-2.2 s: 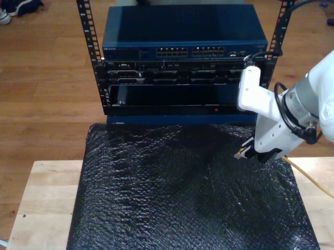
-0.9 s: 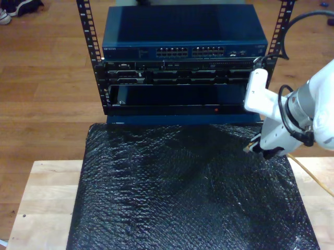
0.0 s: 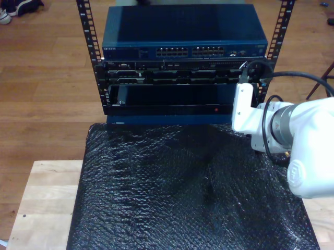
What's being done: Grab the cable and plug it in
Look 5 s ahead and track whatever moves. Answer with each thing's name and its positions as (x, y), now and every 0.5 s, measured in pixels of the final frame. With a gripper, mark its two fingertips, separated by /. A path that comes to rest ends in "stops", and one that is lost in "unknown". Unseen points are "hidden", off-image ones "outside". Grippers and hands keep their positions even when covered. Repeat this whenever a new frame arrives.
yellow ethernet cable: (292, 159) (296, 160) (296, 159) (290, 158) (286, 156) (288, 153) (287, 146) (289, 146) (290, 145) (288, 145) (283, 144)
robot's right gripper: (254, 133)/(255, 129) (256, 123)/(257, 119) (254, 123)/(254, 119) (233, 109)/(233, 105) (230, 92)/(230, 88) (238, 78)/(239, 74) (233, 64)/(234, 60) (239, 63)/(240, 60) (240, 66)/(240, 63) (237, 65)/(238, 63) (228, 62)/(228, 59)

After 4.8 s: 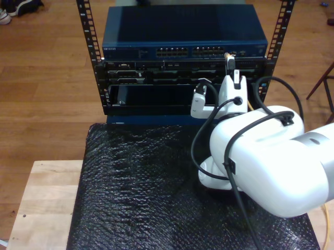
yellow ethernet cable: (285, 145) (282, 143) (280, 143) (279, 142) stops
robot's right gripper: (231, 64)/(231, 62) (227, 60)/(228, 58) (226, 59)/(226, 56) (224, 59)/(225, 56) (224, 59)/(224, 56) (225, 58)/(225, 56) (225, 59)/(226, 57) (225, 58)/(226, 56) (223, 57)/(224, 54) (222, 55)/(222, 52) (225, 68)/(227, 54)

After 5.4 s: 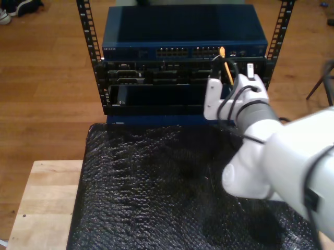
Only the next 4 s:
robot's right gripper: (237, 91)/(240, 71) (286, 121)/(285, 88) outside outside outside outside outside outside outside

